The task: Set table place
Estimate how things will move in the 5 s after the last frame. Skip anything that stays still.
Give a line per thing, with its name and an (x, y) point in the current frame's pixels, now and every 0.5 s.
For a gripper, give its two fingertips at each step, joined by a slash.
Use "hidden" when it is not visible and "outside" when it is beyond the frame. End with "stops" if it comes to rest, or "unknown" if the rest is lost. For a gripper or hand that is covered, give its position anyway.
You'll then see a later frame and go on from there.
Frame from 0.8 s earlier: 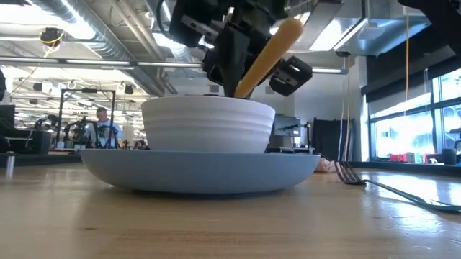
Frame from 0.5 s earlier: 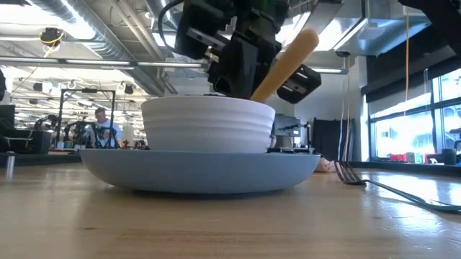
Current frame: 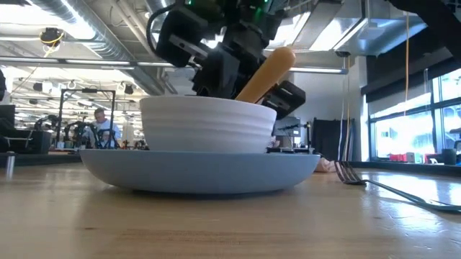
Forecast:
wooden-handled utensil: (248, 97) (246, 96) (225, 88) (227, 88) stops
robot's right gripper: (219, 126)/(226, 129) (207, 131)/(223, 139) (191, 105)/(208, 115) outside/(164, 16) outside outside outside outside outside outside outside

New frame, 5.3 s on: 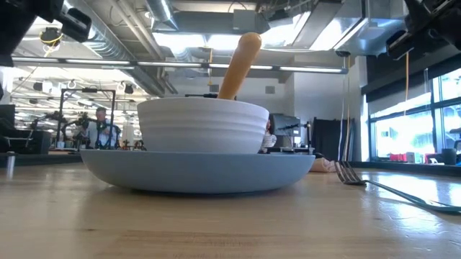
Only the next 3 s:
robot's left gripper: outside outside (31, 2)/outside stops
robot's right gripper: outside outside (396, 35)/(385, 48) stops

